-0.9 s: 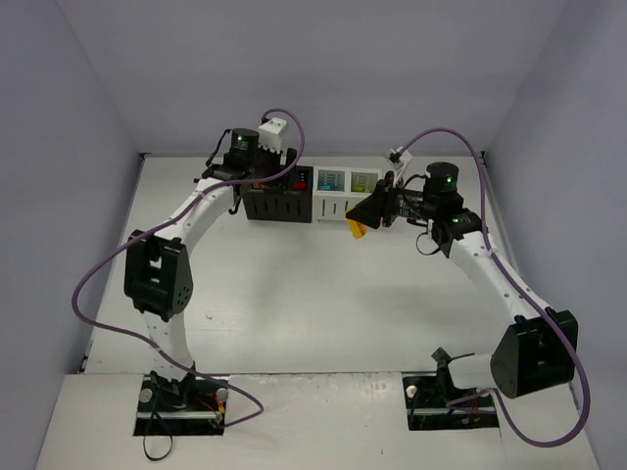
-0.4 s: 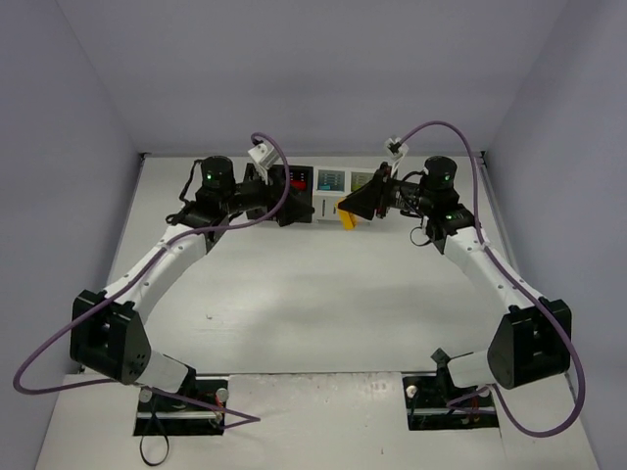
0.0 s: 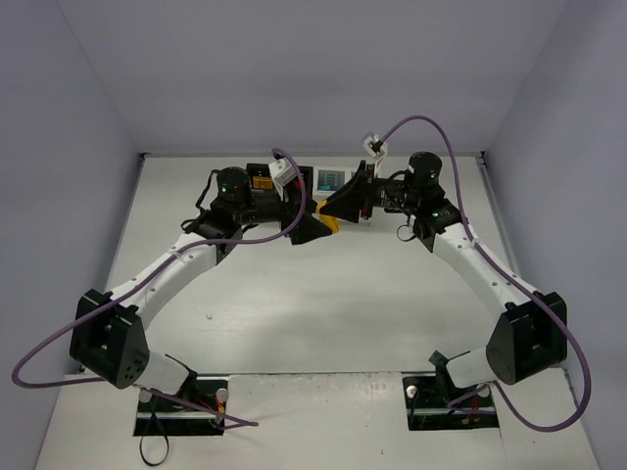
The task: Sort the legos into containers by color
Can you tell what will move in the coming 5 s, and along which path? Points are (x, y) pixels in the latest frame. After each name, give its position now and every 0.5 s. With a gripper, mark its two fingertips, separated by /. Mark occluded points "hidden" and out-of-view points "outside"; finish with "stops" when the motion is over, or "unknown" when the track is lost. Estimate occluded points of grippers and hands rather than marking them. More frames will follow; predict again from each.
yellow lego brick: (328, 217) (327, 219) (327, 223) (319, 293) (291, 332) (291, 332) (291, 332) (292, 330) (291, 301) (265, 192) (265, 177)
robot's left gripper: (325, 212)/(331, 230) (329, 211)/(332, 218) (329, 215)/(331, 222) (326, 231)/(326, 231) (310, 253)/(319, 264) (293, 305)/(309, 319) (304, 320)/(312, 342) (296, 324)/(301, 342) (305, 307)/(307, 313) (264, 184)/(269, 186) (267, 159)/(273, 160)
robot's right gripper: (321, 209)/(322, 205) (319, 211)/(320, 206) (319, 214)/(320, 209) (325, 205)/(332, 191) (352, 204)/(371, 198) (363, 219)/(384, 217) (361, 227)/(382, 225) stops

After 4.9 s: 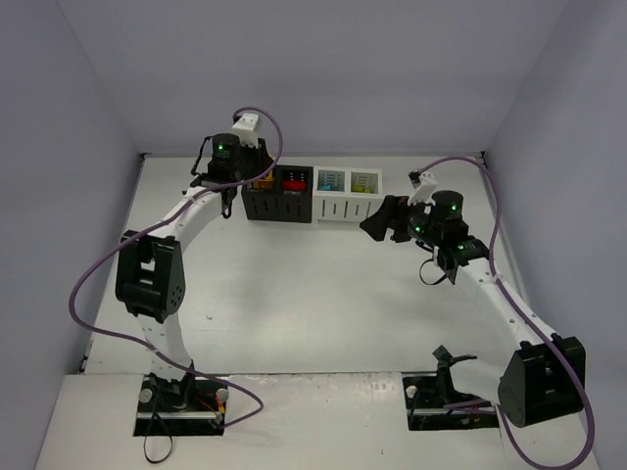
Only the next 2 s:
robot's left gripper: (267, 161)/(273, 162) (257, 161)/(276, 164) (233, 156)/(257, 158) (153, 190)/(194, 185) (151, 209)/(192, 203)
robot's right gripper: (361, 224)/(381, 222) (365, 222)/(385, 221) (377, 204)/(405, 204) (431, 170)/(473, 174) (439, 174)/(482, 177)

